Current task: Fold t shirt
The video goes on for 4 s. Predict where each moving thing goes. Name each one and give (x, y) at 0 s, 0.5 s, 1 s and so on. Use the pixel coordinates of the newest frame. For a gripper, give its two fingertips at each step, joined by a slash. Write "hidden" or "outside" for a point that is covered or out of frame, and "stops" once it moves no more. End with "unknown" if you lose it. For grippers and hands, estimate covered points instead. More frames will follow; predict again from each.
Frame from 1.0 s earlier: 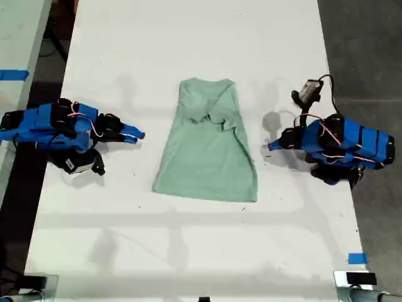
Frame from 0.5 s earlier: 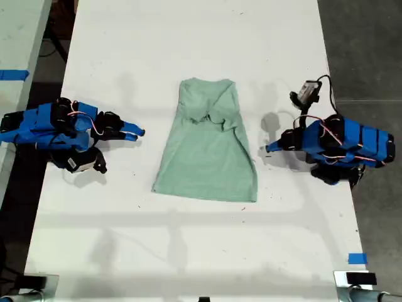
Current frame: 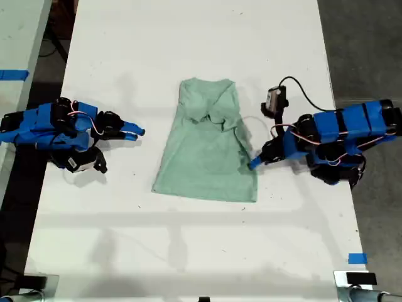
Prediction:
robot's right gripper: (266, 161)/(255, 164) (261, 166)/(257, 167) (255, 160)/(254, 161) (225, 172)/(214, 175) (228, 165)/(217, 169) (271, 152)/(269, 152) stops

